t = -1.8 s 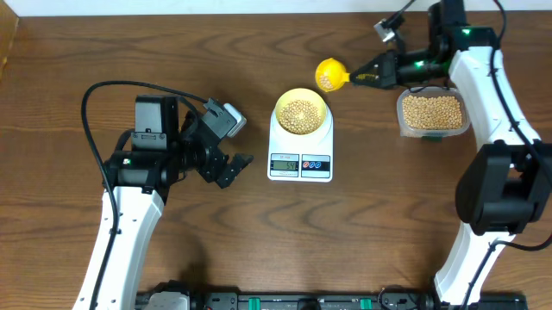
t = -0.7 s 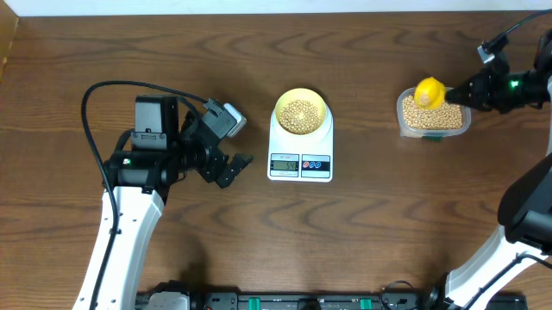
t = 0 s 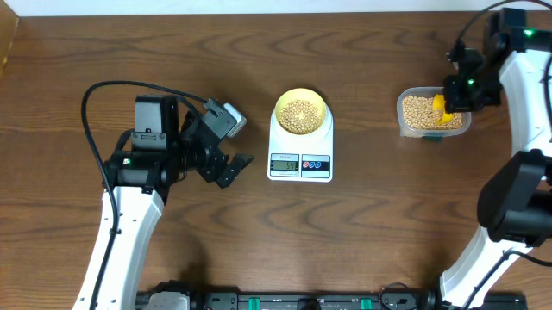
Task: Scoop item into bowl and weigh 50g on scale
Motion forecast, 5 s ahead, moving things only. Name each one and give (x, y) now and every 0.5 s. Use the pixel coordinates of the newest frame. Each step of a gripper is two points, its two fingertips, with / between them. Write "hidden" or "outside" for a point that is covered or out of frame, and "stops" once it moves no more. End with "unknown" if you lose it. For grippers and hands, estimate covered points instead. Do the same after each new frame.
yellow measuring scoop: (446, 107) (442, 96) (391, 75) (316, 68) (302, 90) (302, 99) (301, 104) (301, 109) (298, 111) (296, 111) (302, 105)
robot's right gripper: (448, 108)/(448, 108) (447, 98)/(447, 98) (396, 76)/(396, 76) (318, 75)/(318, 75) (310, 97)/(310, 97) (309, 104)/(309, 104) (309, 107)/(309, 107) (309, 112)/(309, 112) (303, 116)/(303, 116) (301, 116)/(301, 116) (310, 107)/(310, 107)

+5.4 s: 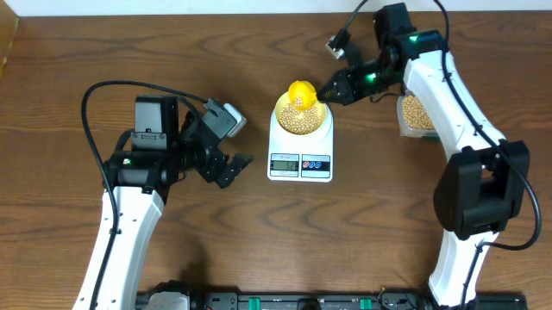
yellow measuring scoop: (309, 95) (331, 84) (370, 81) (423, 93) (436, 101) (440, 104) (416, 92) (328, 61) (308, 86) (297, 103) (300, 107)
robot's right gripper: (319, 96)/(319, 96) (335, 87)/(335, 87) (381, 79)/(381, 79) (435, 97)/(435, 97) (449, 103)/(449, 103) (434, 106)/(434, 106) (403, 86)/(403, 86) (322, 71)/(322, 71) (302, 95)/(302, 95) (303, 106)/(303, 106) (306, 112)/(306, 112)

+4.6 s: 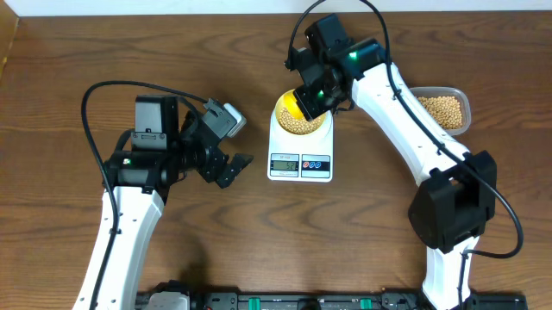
yellow measuring scoop: (298, 104) (300, 108) (298, 107) (292, 113) (300, 104) (309, 93) (310, 88) (345, 75) (379, 63) hidden hidden
robot's right gripper: (304, 108)/(304, 108) (306, 110)/(306, 110) (303, 113)/(303, 113) (298, 122)/(298, 122) (311, 112)/(311, 112) (320, 94)/(320, 94) (322, 92)/(322, 92) (327, 89)/(327, 89) (393, 71)/(393, 71) (450, 91)/(450, 91) (469, 89)/(469, 89)

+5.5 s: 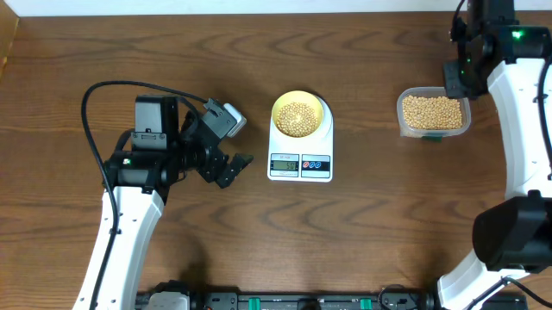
yellow measuring scoop: hidden (452, 83) (442, 110) (447, 121) (445, 125) stops
robot's right gripper: (466, 85)/(466, 85) (452, 87)/(452, 87) (445, 112)/(445, 112) (447, 117)/(458, 128) (439, 124)/(470, 152) (441, 102)/(476, 127) (400, 45)/(439, 61) (388, 48)/(430, 62) (410, 54)/(459, 69) (424, 63)/(476, 78) (449, 49)/(508, 66)

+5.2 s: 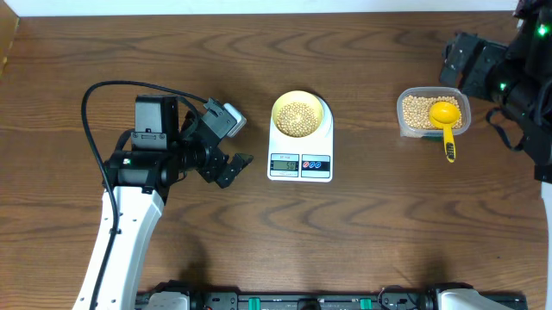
robot's right gripper: (447, 44)/(505, 60) (450, 32)/(514, 39) (446, 51)/(515, 48) (435, 96)/(497, 93) (425, 130)/(480, 131) (432, 152)/(484, 157) (414, 170)/(465, 169) (410, 173)/(460, 170) stops

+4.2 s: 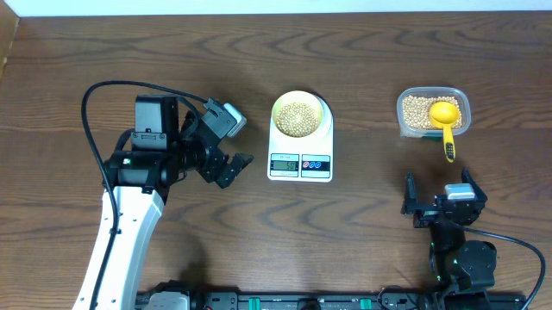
robot's left gripper: (221, 126)/(250, 158) (222, 126)/(250, 158) (221, 126)/(250, 158) (217, 128)/(248, 163) (190, 142)/(234, 165) (164, 166)/(212, 173) (163, 177)/(209, 181) stops

